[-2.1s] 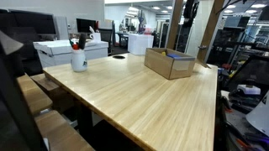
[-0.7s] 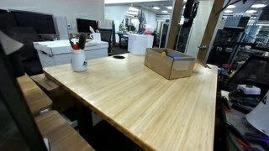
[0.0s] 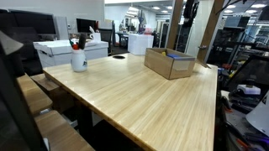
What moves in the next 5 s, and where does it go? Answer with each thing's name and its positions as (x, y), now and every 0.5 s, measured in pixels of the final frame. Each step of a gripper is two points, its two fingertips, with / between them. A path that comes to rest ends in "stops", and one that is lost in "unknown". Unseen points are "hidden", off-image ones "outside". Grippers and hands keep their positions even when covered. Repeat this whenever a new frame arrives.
gripper: (189, 27)/(185, 29) (189, 27)/(185, 29) (189, 27)/(185, 29) (189, 27)/(185, 29) (189, 27)/(185, 29) (189, 27)/(185, 29) (189, 27)/(185, 28) (189, 31)/(183, 31) (185, 36)/(175, 37) (183, 41)/(172, 42) (183, 42)/(173, 45)

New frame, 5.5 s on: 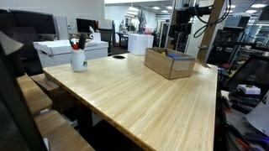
cardboard box: (170, 63) (171, 63) (171, 63) (171, 63) (173, 61) (177, 57) (182, 56) (186, 55) (188, 55) stops
large blue block: (174, 57) (174, 57) (174, 57) (174, 57) (172, 55) (171, 52) (173, 52) (176, 52) (179, 53) (180, 54) (180, 56)
dark blue block: hidden hidden hidden hidden hidden hidden (178, 49) (181, 49) (184, 48) stops
gripper: (183, 43)/(173, 45) (183, 47)/(172, 49) (179, 51)/(171, 53) (176, 52)/(172, 53) (175, 50)/(174, 50) (182, 45)/(181, 45) (186, 42)/(185, 43) (189, 40)/(188, 41) (191, 38)/(190, 38) (192, 36)/(191, 37) (191, 36)/(190, 36)

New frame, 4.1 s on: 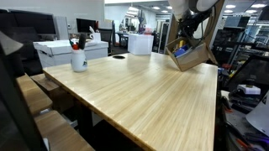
large blue block: (179, 53) (180, 55) (180, 56) (180, 56) (181, 57) (181, 58) stops
gripper: (192, 37)/(191, 38) (192, 36)/(191, 37) (191, 36)/(190, 36) (190, 35)/(190, 36) (191, 33)/(190, 34) (190, 33)/(189, 34) (188, 33)/(188, 34) (188, 33)/(187, 34) (188, 33)/(187, 34) stops

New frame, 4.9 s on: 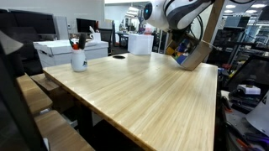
cardboard box: (190, 51) (190, 51) (191, 50) (191, 50) (191, 49) (190, 49) (189, 48) (188, 47) (186, 48) (183, 50) (181, 52)
large blue block: (182, 60) (183, 59) (184, 59) (185, 59) (185, 59) (183, 58) (182, 59) (179, 61) (180, 62) (181, 63) (178, 66)
dark blue block: (181, 49) (179, 51) (177, 52) (178, 52) (178, 52) (175, 52) (174, 52) (172, 54) (171, 56) (167, 58) (162, 63)
white house-shaped block: hidden hidden hidden hidden hidden (185, 47) (184, 48) (183, 49) (181, 50) (178, 51) (175, 54)
small blue block: (186, 42) (186, 41) (185, 41) (185, 41) (185, 41) (183, 41) (182, 41) (180, 43) (177, 45) (173, 46) (168, 49)
gripper: (186, 32)/(185, 33) (186, 32)/(185, 33) (186, 31)/(185, 32) (185, 32)/(185, 33) (185, 32)/(185, 33) (183, 31)/(182, 32) (182, 31)/(181, 32) (183, 27)/(180, 35) (183, 22)/(177, 36) (179, 24)/(173, 37) (176, 34)/(171, 45)

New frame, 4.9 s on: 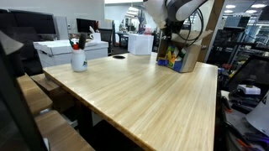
cardboard box: (181, 52) (180, 53) (179, 55) (178, 55) (177, 55) (176, 55) (177, 54) (179, 53) (180, 53) (180, 51) (181, 48)
dark blue block: (163, 62) (160, 63) (158, 64) (157, 65) (155, 66) stops
white house-shaped block: (176, 52) (171, 62) (166, 71) (167, 72) (167, 73) stops
small blue block: (169, 48) (163, 52) (157, 56) (155, 57) (153, 57) (151, 58) (153, 57) (155, 56) stops
gripper: (176, 32)/(171, 44) (175, 38)/(169, 48) (173, 39)/(167, 47) (170, 39)/(163, 44) (169, 39)/(162, 42) (168, 39)/(162, 38) (171, 37)/(165, 34) (178, 35)/(171, 31) (183, 32)/(176, 26) (188, 30)/(182, 23) (190, 32)/(183, 24)

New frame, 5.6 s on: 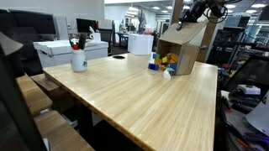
cardboard box: (181, 49) (179, 53) (178, 55) (175, 54) (172, 52) (174, 51) (178, 51) (181, 52) (184, 53) (189, 55) (189, 55)
large blue block: (174, 68) (173, 68) (172, 68) (170, 68) stops
small blue block: (156, 56) (155, 56) (154, 56) (153, 56) (149, 57) (144, 59) stops
orange block: (174, 58) (173, 58) (173, 57) (170, 56) (166, 57) (160, 61) (149, 67) (145, 69) stops
green block: hidden hidden hidden hidden (165, 60) (157, 64) (152, 68) (150, 70) stops
gripper: (186, 37)/(178, 30) (181, 44)/(173, 38) (178, 45)/(170, 40) (174, 44)/(167, 40) (171, 41)/(164, 39) (172, 39)/(164, 38) (175, 39)/(167, 39) (177, 40)/(169, 40) (178, 40)/(170, 42) stops

